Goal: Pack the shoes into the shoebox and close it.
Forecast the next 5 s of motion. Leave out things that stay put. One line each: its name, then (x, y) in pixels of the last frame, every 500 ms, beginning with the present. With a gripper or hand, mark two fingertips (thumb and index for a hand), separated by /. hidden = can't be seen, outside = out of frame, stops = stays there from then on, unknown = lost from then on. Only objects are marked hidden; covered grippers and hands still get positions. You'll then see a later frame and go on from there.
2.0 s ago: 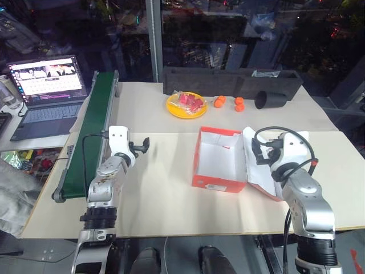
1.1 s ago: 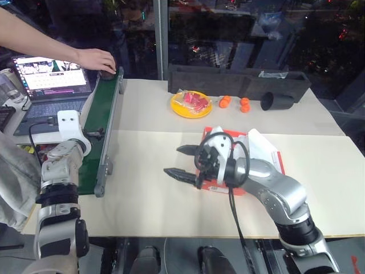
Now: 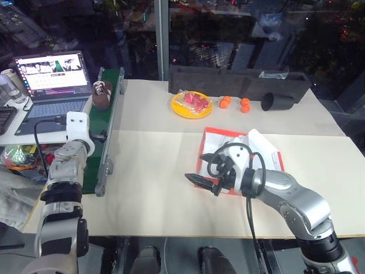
brown shoe with pink laces: (102, 95) (98, 110) (97, 124) (147, 108) (183, 107) (193, 104) (229, 97) (230, 130) (236, 158) (233, 166) (230, 167)
left gripper: (73, 131)/(105, 131) (75, 134)/(106, 135) (83, 132)/(107, 135) (132, 121)/(154, 122) (173, 117)/(191, 124) (184, 115)/(201, 123) (178, 127)/(195, 141) (182, 150)/(192, 173) (182, 154)/(191, 178) (175, 139)/(186, 162) (143, 121)/(164, 135)
right gripper: (184, 175)/(199, 156) (186, 174)/(201, 156) (185, 170)/(201, 153) (194, 116)/(203, 109) (193, 101)/(200, 97) (197, 99)/(203, 95) (232, 95)/(238, 90) (233, 126)/(238, 120) (237, 153)/(241, 147) (230, 142)/(233, 136) (211, 131)/(218, 122)

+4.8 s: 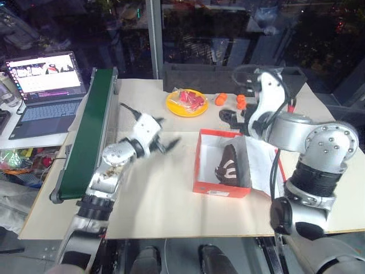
brown shoe with pink laces: hidden hidden (103, 67) (108, 79) (106, 92) (103, 109) (100, 122) (100, 127) (102, 128) (110, 115) (164, 112)
left gripper: (164, 119)/(180, 138) (112, 124)/(140, 130) (84, 127)/(117, 126) (83, 128)/(116, 128) (83, 131)/(115, 131) (80, 131)/(111, 131) (83, 130)/(111, 131) (87, 133)/(111, 135) (91, 136)/(110, 138) (98, 122)/(115, 124) (154, 116)/(165, 120)
right gripper: (220, 116)/(224, 110) (198, 154)/(209, 139) (188, 176)/(202, 156) (191, 181)/(204, 160) (189, 187)/(202, 166) (190, 188)/(203, 168) (190, 187)/(203, 167) (189, 185)/(203, 165) (189, 181)/(204, 162) (192, 155)/(209, 142) (193, 117)/(204, 111)
human hand on the left: outside outside (71, 88)/(81, 88) outside outside outside outside outside outside (24, 82)/(40, 72) (17, 83)/(32, 72)

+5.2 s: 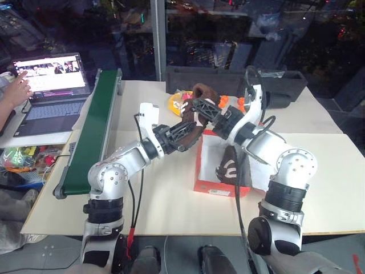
brown shoe with pink laces: (197, 116) (200, 118) (201, 119) (231, 131) (218, 158) (213, 159) (214, 159) (216, 158) stops
left gripper: (188, 118)/(196, 124) (192, 119)/(200, 126) (190, 122)/(202, 130) (176, 156)/(184, 169) (183, 163)/(190, 179) (185, 163)/(191, 178) (186, 160)/(192, 175) (187, 158)/(193, 173) (188, 154)/(194, 169) (190, 150)/(195, 165) (191, 147)/(196, 162)
right gripper: (192, 103)/(200, 99) (197, 106)/(204, 102) (202, 106)/(208, 102) (233, 122)/(238, 116) (219, 149)/(223, 142) (217, 150)/(220, 143) (222, 148)/(223, 140) (227, 146)/(227, 137) (242, 166)/(243, 159) (257, 190)/(259, 184) (271, 213)/(275, 210)
human hand on the left: (13, 83)/(27, 72) (10, 83)/(22, 73) (10, 82)/(23, 70) (9, 81)/(17, 72) (5, 78)/(11, 69) outside outside outside outside outside outside

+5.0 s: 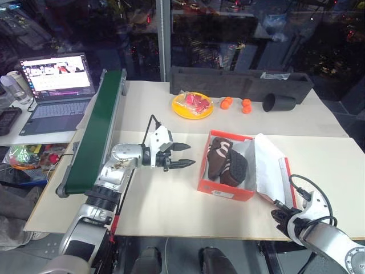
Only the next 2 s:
brown shoe with pink laces: (234, 168) (235, 166) (234, 164) (234, 158) hidden
red shoebox with hinged lid: (245, 168) (243, 164) (240, 158) (238, 144) (227, 152)
left gripper: (191, 147)/(196, 162) (191, 146)/(196, 160) (190, 144)/(195, 159) (190, 142)/(195, 156) (189, 139)/(194, 154)
right gripper: (271, 213)/(275, 210) (273, 197)/(277, 193) (278, 179)/(283, 172) (283, 142)/(288, 124) (239, 145)/(243, 139)

